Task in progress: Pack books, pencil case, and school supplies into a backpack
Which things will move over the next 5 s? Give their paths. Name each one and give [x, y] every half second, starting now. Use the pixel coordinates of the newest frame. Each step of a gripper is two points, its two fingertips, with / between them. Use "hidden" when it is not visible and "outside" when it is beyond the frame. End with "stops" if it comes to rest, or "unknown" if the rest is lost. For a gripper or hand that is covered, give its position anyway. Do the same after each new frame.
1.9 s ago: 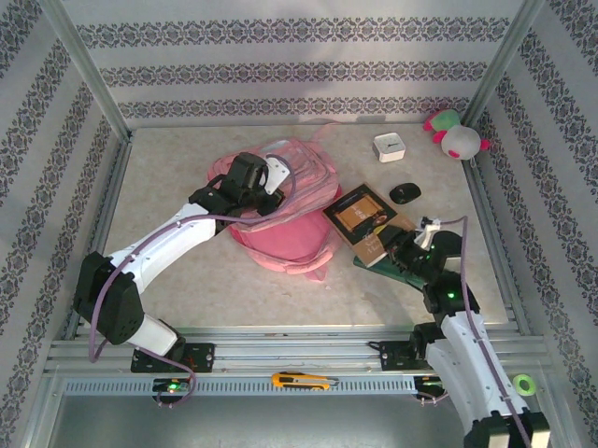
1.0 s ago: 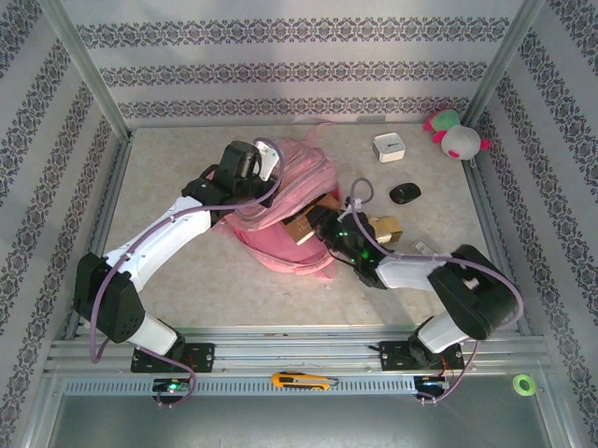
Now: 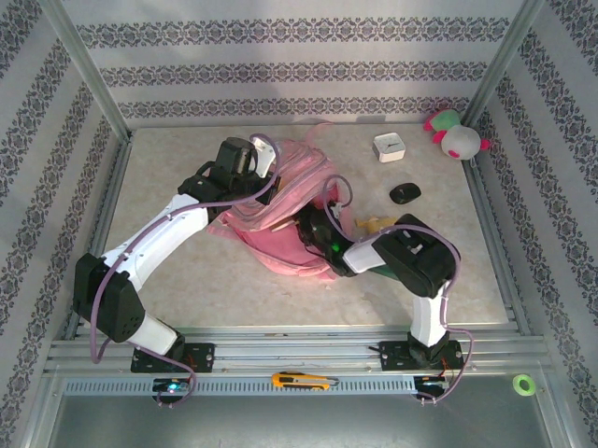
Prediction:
pink backpack: [278, 207] [278, 207] [273, 205] [272, 205] [271, 204] [272, 200] [275, 195] [277, 191] [277, 188] [272, 186] [268, 184]
robot's left gripper: [279, 179]/[279, 179] [277, 187]/[277, 187] [274, 207]/[289, 216] [211, 188]/[233, 186] [206, 218]/[226, 211] [206, 221]/[225, 217] [224, 222]/[239, 226] [233, 219]/[236, 219] [240, 215]/[240, 215] [243, 214]/[243, 214] [241, 216]/[245, 217]
robot's right gripper: [292, 203]/[296, 216] [306, 216]/[312, 228] [323, 221]/[337, 229] [275, 252]/[287, 232] [279, 261]/[281, 250] [296, 234]/[296, 234] [306, 215]/[306, 215] [306, 218]/[306, 218] [309, 212]/[309, 212] [315, 198]/[315, 198] [311, 199]/[311, 199]

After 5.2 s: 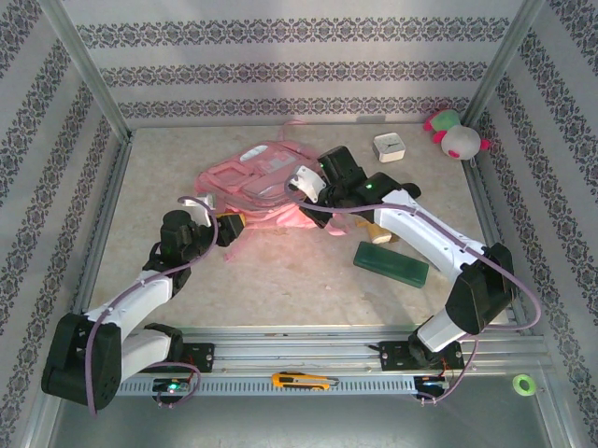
pink backpack: [267, 185] [272, 185] [280, 185] [281, 187] [279, 187] [273, 189] [270, 190] [279, 202] [284, 208] [290, 211] [295, 212]
robot's left gripper: [236, 216]/[245, 216] [228, 220]/[240, 219] [242, 227]/[253, 231] [257, 226]/[257, 226] [267, 231]/[267, 231] [283, 240]/[283, 240] [288, 242]/[295, 254] [262, 223]/[275, 258] [275, 240]/[276, 241] [282, 249]/[282, 249] [288, 253]/[288, 253]
robot's right gripper: [303, 204]/[303, 204] [306, 201]/[306, 201] [315, 194]/[315, 194] [316, 197]/[316, 197] [313, 195]/[313, 195] [303, 211]/[303, 211] [299, 221]/[299, 221] [314, 238]/[314, 238] [319, 242]/[319, 233] [318, 253]/[331, 242] [299, 254]/[315, 254]

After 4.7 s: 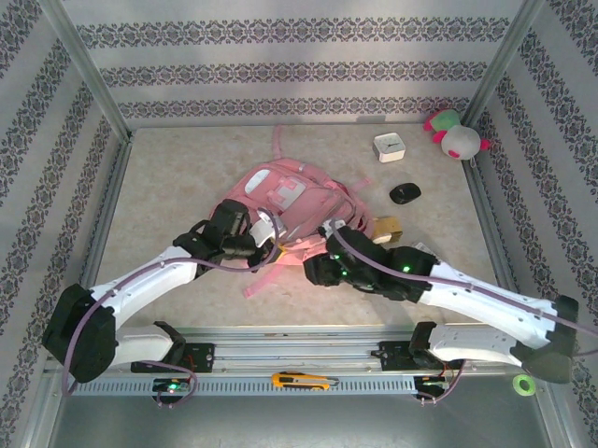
pink backpack: [293, 211] [296, 213] [290, 216] [284, 218] [278, 221] [283, 219] stops
robot's left gripper: [285, 251]/[285, 251] [288, 253]/[288, 253] [288, 253]/[288, 253] [274, 248]/[274, 248] [243, 239]/[260, 249] [229, 255]/[244, 248] [230, 203]/[249, 204] [250, 243]/[253, 267] [257, 262]/[257, 263] [254, 259]/[254, 259] [258, 249]/[260, 270]
robot's right gripper: [307, 263]/[322, 258] [302, 254]/[317, 255] [309, 254]/[311, 255] [326, 247]/[326, 247] [310, 273]/[310, 273] [290, 290]/[290, 290] [265, 282]/[265, 282] [266, 277]/[266, 277] [265, 277]/[265, 277] [300, 266]/[300, 266] [309, 272]/[309, 272]

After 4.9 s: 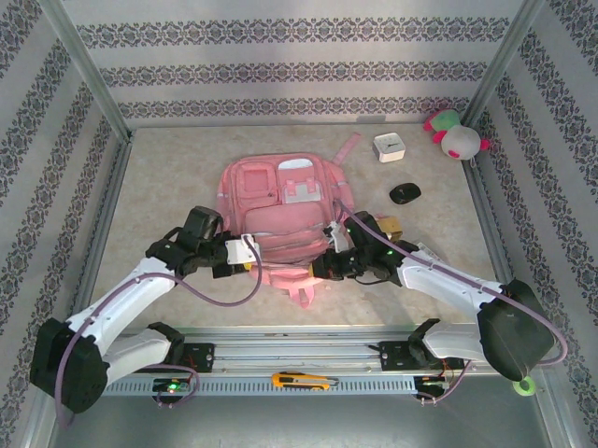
pink backpack: [286, 218] [283, 220] [279, 221] [277, 223] [275, 224] [274, 225] [275, 229] stops
robot's left gripper: [251, 250]/[253, 264] [293, 261]/[293, 282] [284, 261]/[284, 261] [268, 258]/[269, 280] [293, 266]/[294, 271] [279, 272]/[279, 272] [273, 261]/[274, 287] [265, 252]/[265, 280] [277, 241]/[278, 268] [268, 239]/[268, 239] [265, 239]/[265, 239]
robot's right gripper: [309, 271]/[309, 271] [308, 273]/[308, 273] [324, 256]/[324, 256] [309, 272]/[309, 272] [309, 269]/[309, 269] [338, 240]/[338, 240] [336, 229]/[345, 233] [323, 239]/[334, 235] [321, 244]/[332, 237] [335, 238]/[349, 224] [324, 229]/[329, 211]

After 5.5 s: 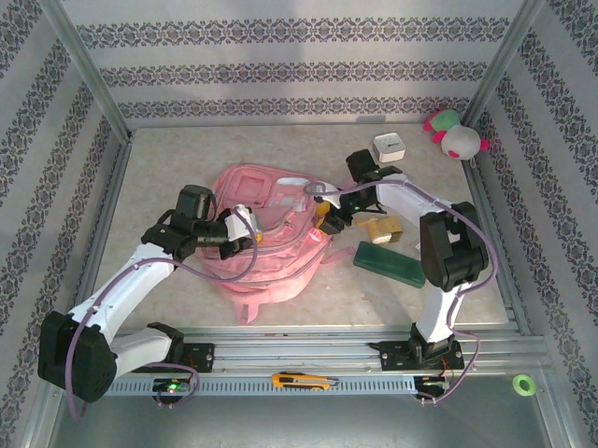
pink backpack: [271, 231] [271, 231] [271, 231] [272, 227] [270, 226] [266, 227] [263, 229] [263, 229] [263, 228] stops
robot's left gripper: [262, 235]/[262, 235] [262, 234]/[262, 234] [264, 231]/[264, 231] [260, 225]/[261, 225] [256, 221]/[256, 221] [253, 230]/[253, 230] [254, 236]/[254, 236] [253, 235]/[253, 235] [257, 236]/[257, 236] [261, 234]/[261, 234] [271, 232]/[271, 232]
robot's right gripper: [316, 226]/[317, 213] [318, 228]/[319, 220] [317, 220]/[317, 220] [318, 214]/[318, 214] [317, 211]/[317, 211] [313, 223]/[313, 223] [308, 224]/[311, 222] [310, 219]/[310, 219] [308, 220]/[308, 220] [303, 230]/[303, 230] [297, 249]/[297, 249]

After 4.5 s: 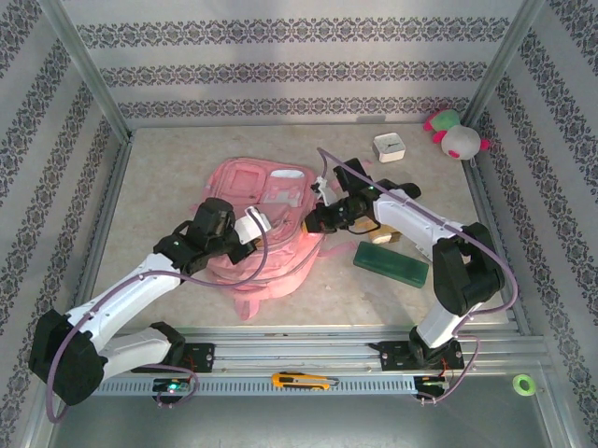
robot's left gripper: [260, 234]/[260, 234] [270, 232]/[270, 232] [273, 230]/[273, 230] [275, 228]/[275, 228] [276, 225]/[276, 225] [281, 224]/[281, 224] [291, 224]/[291, 224] [269, 223]/[288, 228] [251, 219]/[271, 236] [268, 228]/[285, 245] [279, 233]/[279, 233]
robot's right gripper: [303, 229]/[303, 229] [297, 249]/[297, 249] [292, 244]/[295, 244] [285, 247]/[285, 247] [288, 243]/[288, 243] [292, 239]/[292, 239] [298, 244]/[298, 244] [299, 235]/[299, 235] [307, 230]/[307, 230] [307, 231]/[307, 231] [302, 233]/[302, 233]

